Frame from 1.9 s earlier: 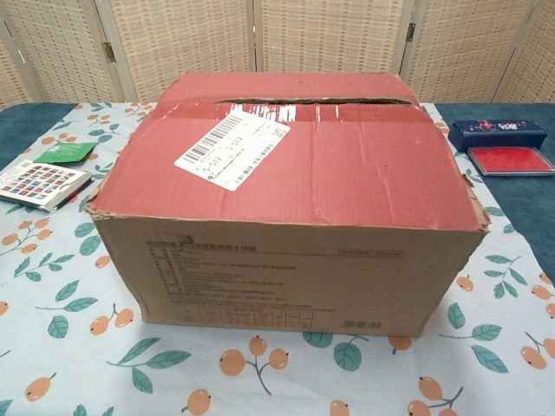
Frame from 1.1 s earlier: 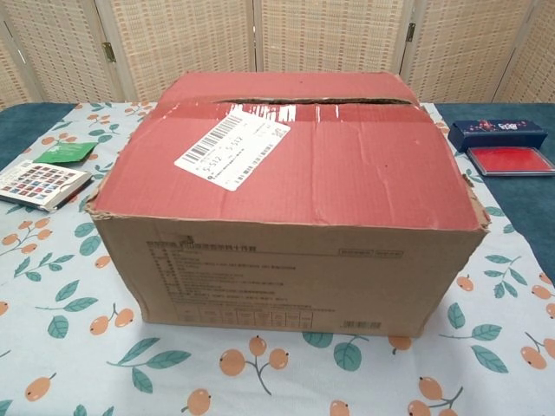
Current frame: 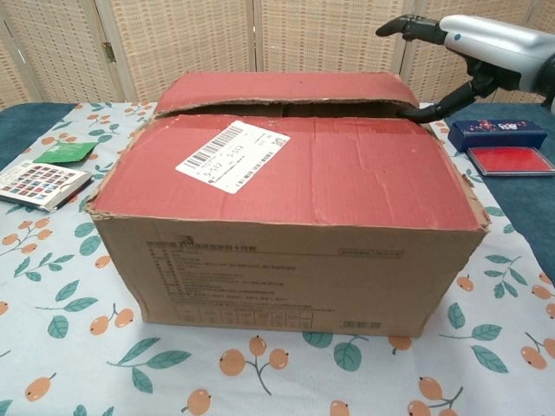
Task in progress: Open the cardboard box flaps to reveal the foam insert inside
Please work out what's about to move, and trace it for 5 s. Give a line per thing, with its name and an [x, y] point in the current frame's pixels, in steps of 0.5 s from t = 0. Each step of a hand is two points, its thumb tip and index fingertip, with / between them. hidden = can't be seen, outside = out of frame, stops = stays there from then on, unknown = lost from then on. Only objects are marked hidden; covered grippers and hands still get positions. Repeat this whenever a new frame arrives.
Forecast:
cardboard box with red flaps: [287, 204] [287, 179] [287, 179] [287, 200] [287, 204] [287, 204] [287, 204] [287, 203] [287, 202] [287, 179] [282, 162]
right robot hand: [397, 113]/[377, 33] [369, 28]/[360, 0] outside [376, 7]/[369, 0] [429, 1]/[393, 0] [449, 50]/[403, 55] [442, 55]/[393, 62] [429, 51]/[373, 60] [447, 30]/[365, 45] [425, 42]/[351, 14] outside

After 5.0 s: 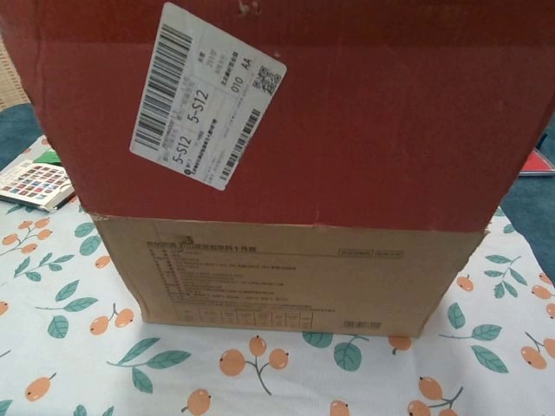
cardboard box with red flaps: [282, 162] [286, 215] [286, 243] [285, 247] stops
right robot hand: outside [494, 74]/[410, 61] [437, 74]/[358, 63] [303, 78]/[296, 57] [225, 69]/[260, 55] [218, 65]/[246, 59] [224, 59]/[255, 56] [222, 99]/[250, 94] [251, 127]/[287, 124] [250, 121]/[273, 121] [265, 122]/[287, 122]

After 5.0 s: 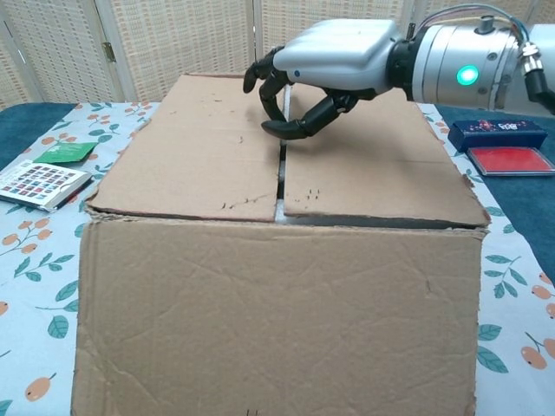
cardboard box with red flaps: [285, 247] [302, 246] [317, 238] [326, 230] [324, 246] [320, 248] stops
left robot hand: outside outside outside outside outside outside [12, 88]/[81, 70] [98, 58]/[152, 75] [204, 55]/[240, 98] [267, 81]/[292, 123] [305, 100]/[324, 140]
right robot hand: [262, 126]/[284, 125] [305, 75]/[323, 86] [371, 16]/[383, 38] outside outside outside outside outside outside outside outside

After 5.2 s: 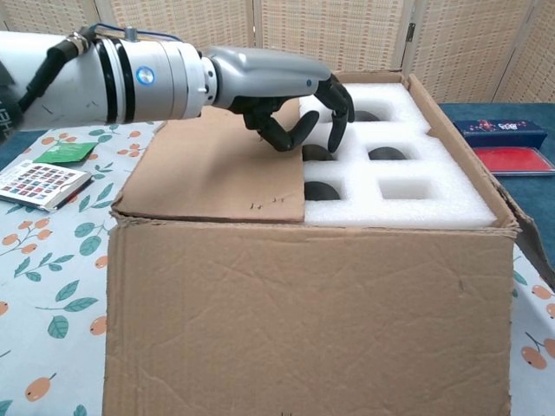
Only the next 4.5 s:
cardboard box with red flaps: [319, 249] [319, 249] [309, 249] [301, 247] [299, 244] [298, 240] [290, 230] [273, 224] [278, 243] [278, 243]
left robot hand: [315, 114]/[331, 151] [305, 103]/[317, 141] [284, 105]/[292, 142] [278, 88]/[283, 127] [257, 38]/[265, 77] [216, 0]/[228, 22] outside outside outside outside

